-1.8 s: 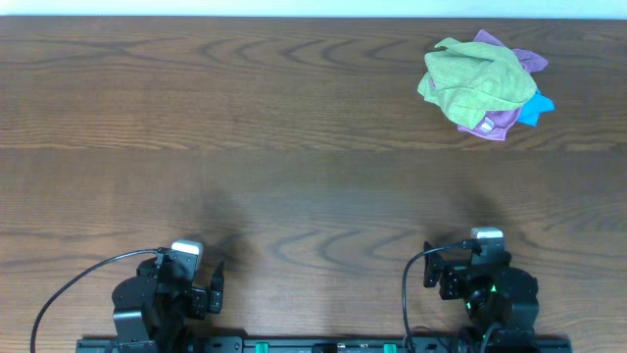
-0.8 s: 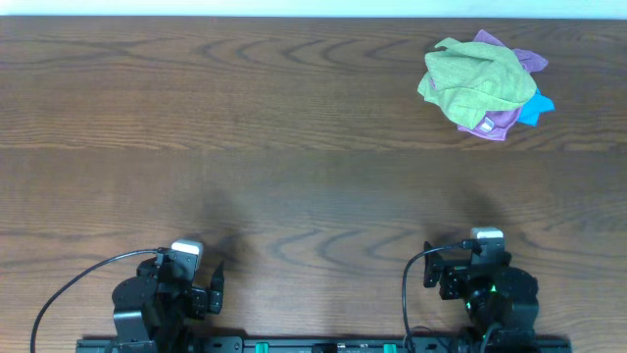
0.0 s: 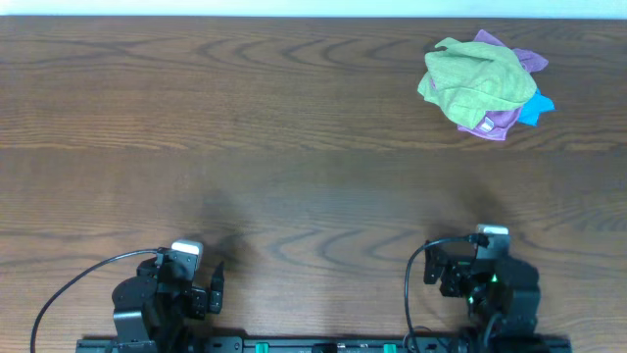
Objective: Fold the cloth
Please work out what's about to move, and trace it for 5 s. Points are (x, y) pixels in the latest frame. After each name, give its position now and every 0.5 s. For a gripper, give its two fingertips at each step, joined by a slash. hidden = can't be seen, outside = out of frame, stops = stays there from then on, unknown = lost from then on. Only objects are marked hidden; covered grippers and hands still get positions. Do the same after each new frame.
light green cloth: (476, 81) (476, 81) (476, 81) (476, 81) (476, 81) (476, 81) (475, 76) (461, 64) (470, 83) (411, 113) (351, 142)
purple cloth with white tag: (482, 101) (482, 101) (482, 101) (482, 101) (482, 101) (482, 101) (481, 100) (467, 96) (454, 120) stops
robot's right gripper: (427, 244)/(474, 247) (446, 191)/(497, 201) (459, 147)/(513, 161) (456, 92)/(507, 104) (459, 72)/(506, 82) (476, 80)/(492, 83) (493, 66)/(493, 66) (478, 50)/(478, 50) (489, 64)/(489, 64) (409, 88)/(409, 88) (329, 140)/(329, 140)

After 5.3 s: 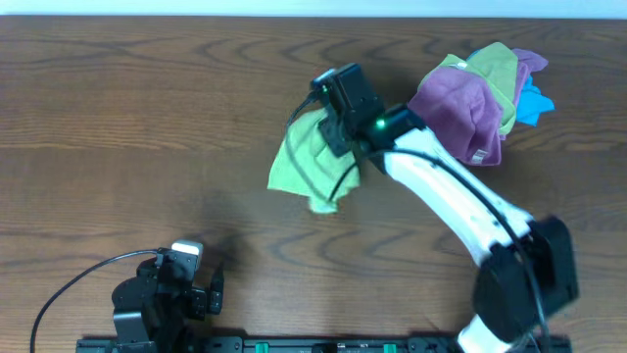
light green cloth: (315, 160) (318, 155) (321, 150) (324, 145) (325, 146) (328, 148) (341, 157) (355, 169) (360, 173) stops
robot's left gripper: (175, 254)/(222, 266) (175, 253)/(222, 265) (186, 234)/(232, 248) (197, 211)/(240, 221) (216, 212)/(251, 206) (219, 214)/(251, 200) (236, 216)/(265, 192) (278, 218)/(309, 197) (309, 227)/(343, 211) (332, 243)/(365, 224) (346, 242)/(377, 221)
robot's right gripper: (333, 126)/(357, 112) (344, 145)/(385, 128) (352, 149)/(388, 152) (349, 156)/(379, 162) (363, 156)/(364, 156) (384, 173)/(384, 173) (410, 163)/(410, 163) (440, 166)/(440, 166) (433, 165)/(433, 165) stops

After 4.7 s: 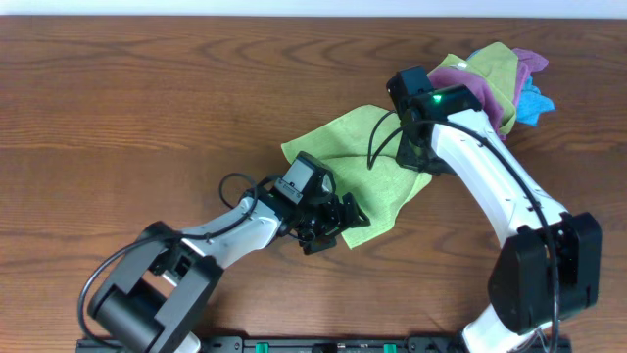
light green cloth: (360, 173) (360, 173) (358, 170) (338, 161) (314, 151) (309, 126) (310, 111) (303, 141) (297, 174) (296, 187) (296, 187)
robot's left gripper: (337, 243)/(369, 223) (351, 240)/(380, 220) (363, 236)/(364, 236) (290, 205)/(291, 204) (251, 188)/(252, 187) (246, 115)/(247, 115) (246, 100)/(246, 100) (231, 160)/(232, 160) (230, 221)/(230, 221) (231, 228)/(240, 223) (246, 258)/(260, 245)
robot's right gripper: (432, 165)/(432, 165) (430, 166)/(430, 166) (427, 167)/(427, 167) (399, 150)/(399, 150) (346, 160)/(346, 160) (355, 72)/(355, 72) (375, 72)/(375, 72) (361, 139)/(361, 139) (368, 186)/(368, 186) (358, 188)/(358, 188) (357, 188)/(357, 188)

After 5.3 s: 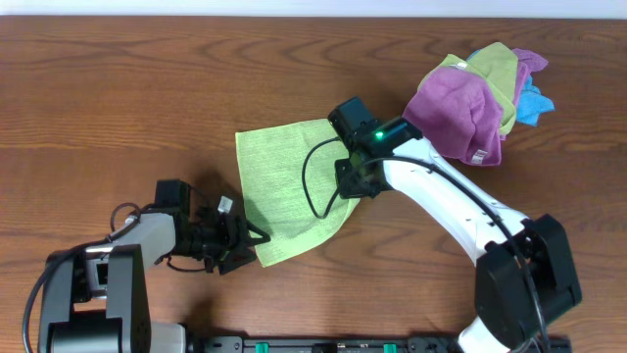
light green cloth: (296, 187) (296, 186) (296, 185) (296, 177) (298, 160) (301, 155) (301, 153) (301, 152) (301, 152) (307, 148) (310, 146)
robot's left gripper: (255, 255)/(269, 238) (274, 249)/(286, 239) (278, 248)/(279, 248) (271, 220)/(271, 220) (260, 176)/(261, 175) (251, 159)/(251, 159) (250, 152)/(251, 152) (245, 153)/(245, 153) (232, 158)/(256, 146) (235, 139)/(247, 134) (255, 154)/(257, 153)
robot's right gripper: (356, 188)/(356, 188) (355, 189)/(355, 189) (354, 190)/(354, 190) (357, 172)/(357, 172) (347, 119)/(347, 119) (347, 110)/(347, 110) (342, 111)/(342, 111) (343, 109)/(343, 109) (339, 125)/(365, 116) (338, 107)/(381, 107) (354, 119)/(390, 130)

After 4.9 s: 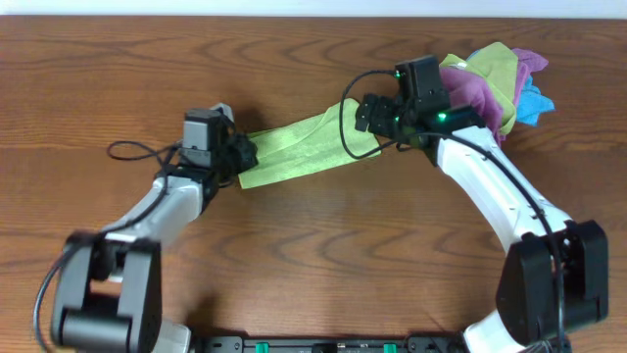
light green cloth: (310, 146) (310, 146) (309, 146) (307, 146) (305, 146) (299, 147) (290, 149) (281, 148) (275, 149) (271, 149) (266, 150)
robot's left gripper: (253, 149)/(255, 148) (258, 159)/(259, 158) (258, 158)/(259, 158) (258, 158)/(258, 158) (258, 158)/(258, 158) (258, 158)/(258, 158) (258, 157)/(258, 156) (258, 156)/(258, 156) (254, 153)/(255, 153) (223, 133)/(223, 133) (204, 131)/(205, 130)
robot's right gripper: (357, 114)/(395, 126) (352, 126)/(385, 138) (353, 131)/(384, 150) (350, 120)/(376, 138) (355, 130)/(357, 131) (353, 122)/(353, 122) (306, 133)/(306, 133) (283, 138)/(283, 138) (271, 136)/(271, 136) (269, 136)/(269, 136) (253, 141)/(253, 141)

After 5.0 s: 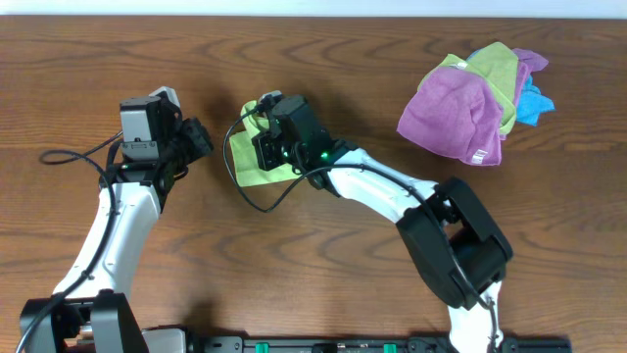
robot's left gripper: (203, 131)/(204, 131) (200, 130)/(201, 130) (193, 130)/(194, 130) (193, 130)/(194, 130) (193, 130)/(194, 130) (190, 125)/(192, 124) (166, 135)/(186, 123) (173, 163)/(206, 138) (184, 183)/(214, 155) (200, 194)/(225, 162) (215, 193)/(236, 161)
robot's right gripper: (253, 142)/(253, 142) (235, 163)/(250, 156) (215, 163)/(230, 155) (251, 147)/(251, 147) (247, 172)/(247, 172) (244, 181)/(244, 181) (269, 135)/(269, 135) (344, 149)/(391, 133) (420, 201)/(472, 193) (434, 229)/(484, 229) (434, 229)/(483, 230)

